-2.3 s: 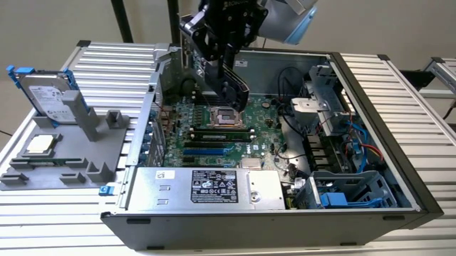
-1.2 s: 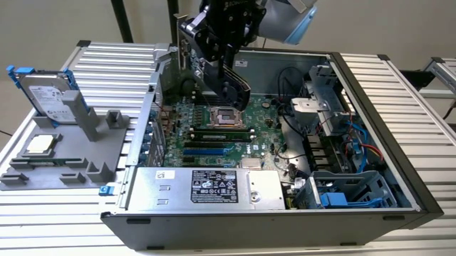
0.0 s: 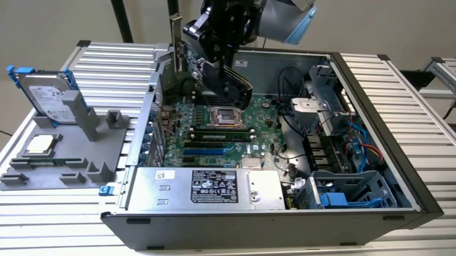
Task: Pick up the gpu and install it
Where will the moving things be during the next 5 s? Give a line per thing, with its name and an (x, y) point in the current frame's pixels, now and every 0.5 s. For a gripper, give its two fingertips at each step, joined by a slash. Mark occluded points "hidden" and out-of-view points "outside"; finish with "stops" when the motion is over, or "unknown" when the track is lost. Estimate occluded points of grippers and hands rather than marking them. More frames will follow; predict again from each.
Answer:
graphics card: (212, 71) (213, 72) (214, 72) (215, 73) (216, 73) (217, 74) (217, 75) stops
gripper: (223, 74)/(223, 74) (223, 75)/(223, 75) (225, 75)/(225, 75) (227, 75)/(227, 75) (229, 75)/(229, 75) (230, 75)/(230, 75) (231, 75)/(231, 75) (231, 75)/(231, 75) stops

